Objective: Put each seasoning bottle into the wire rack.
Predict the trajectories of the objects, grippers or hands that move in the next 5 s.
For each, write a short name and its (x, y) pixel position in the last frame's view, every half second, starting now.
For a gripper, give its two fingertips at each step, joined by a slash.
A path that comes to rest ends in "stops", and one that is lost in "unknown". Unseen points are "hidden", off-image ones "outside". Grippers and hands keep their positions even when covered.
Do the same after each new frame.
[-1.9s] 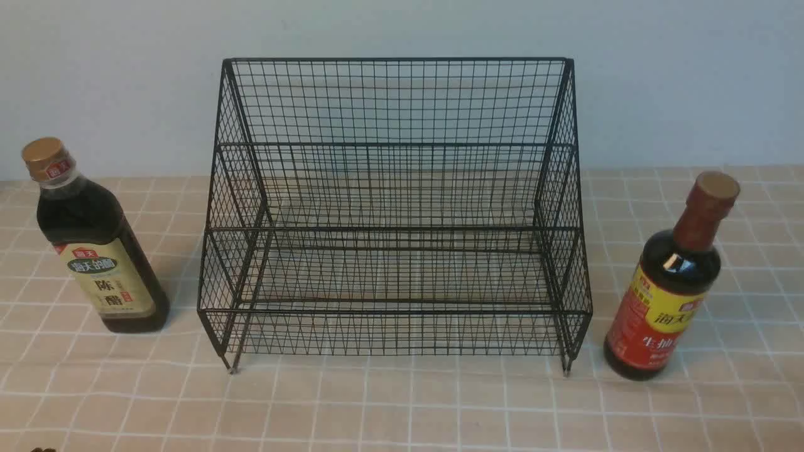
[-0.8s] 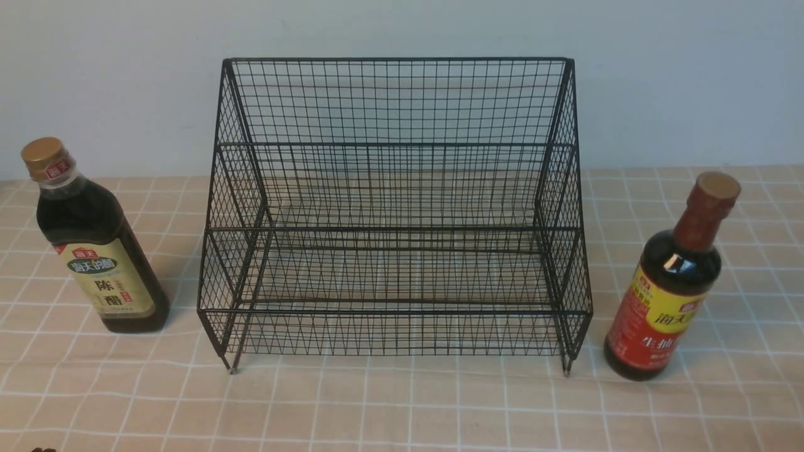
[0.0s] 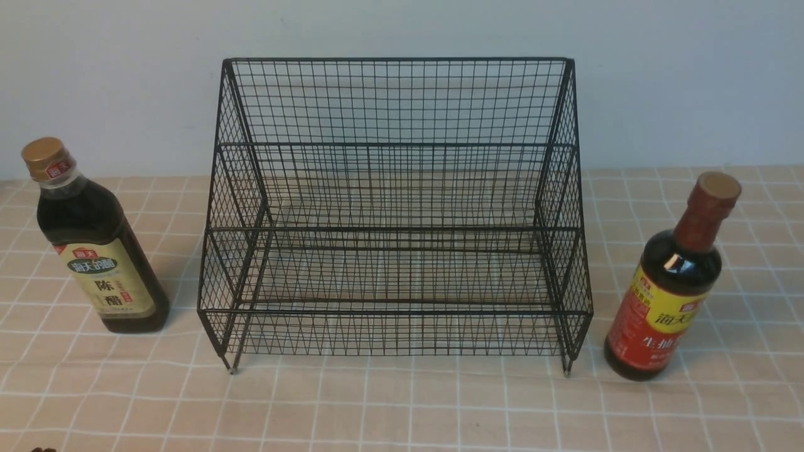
soy sauce bottle with red and yellow label: (667, 286) (667, 286) (667, 286) (667, 286) (667, 286) (667, 286) (670, 285) (664, 231) (655, 150) (616, 83) (587, 118)
robot's right gripper: outside outside (791, 121)/outside outside outside (698, 188)/(754, 179) (665, 214)/(720, 200) (678, 190)/(708, 182) outside outside outside

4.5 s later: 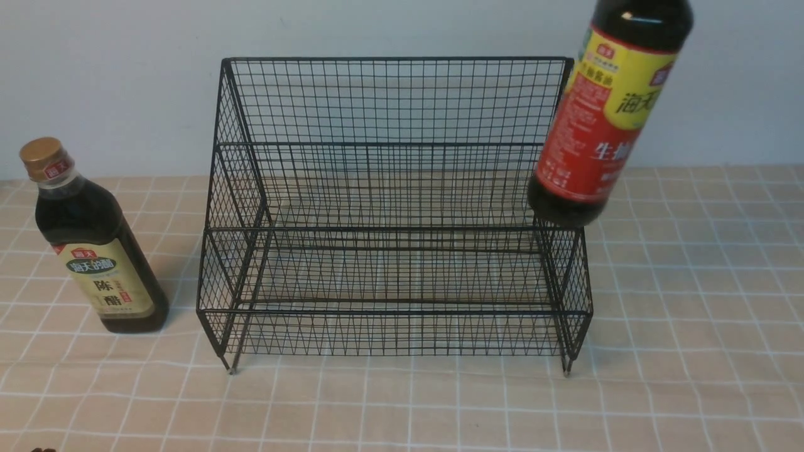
soy sauce bottle with red and yellow label: (616, 83) (587, 118) (558, 154) (541, 183) (532, 194) stops
robot's right gripper: outside outside (528, 42)/(551, 33) (514, 100)/(534, 89) (524, 74)/(557, 51) (733, 44)/(751, 37) outside outside outside outside outside

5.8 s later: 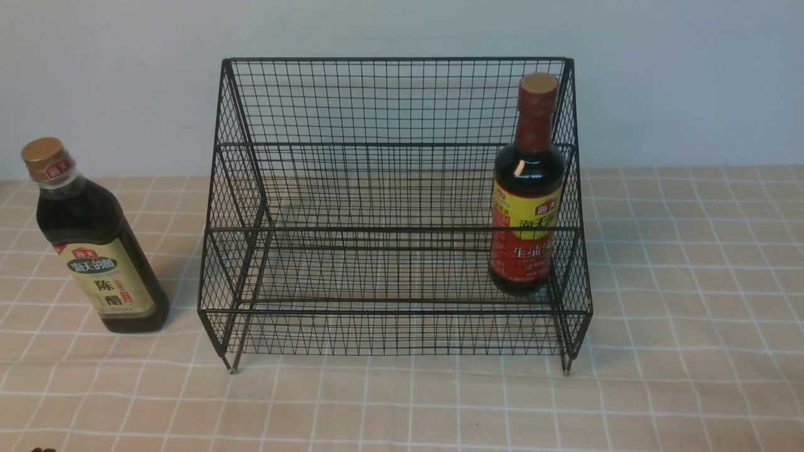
vinegar bottle with cream label: (95, 245) (95, 245) (95, 245) (95, 245) (95, 245) (95, 245) (82, 225) (82, 191) (128, 195) (196, 213) (240, 228)
robot's left gripper: outside outside outside outside/(32, 131) (5, 135)/(76, 116) (26, 171)/(87, 152) (50, 159)/(88, 155) outside (119, 32)/(164, 36) (188, 70)/(228, 70) (217, 111)/(254, 111)

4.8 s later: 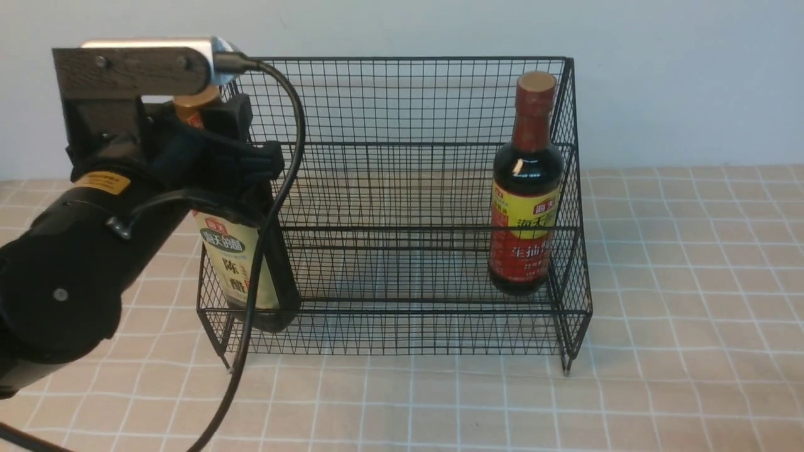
vinegar bottle with cream label: (237, 223) (245, 234) (252, 238) stops
robot's left gripper: (211, 102)/(249, 103) (218, 118)/(259, 118) (196, 95)/(258, 96) (190, 1)/(196, 2) (194, 316)/(194, 316) outside outside outside outside stops

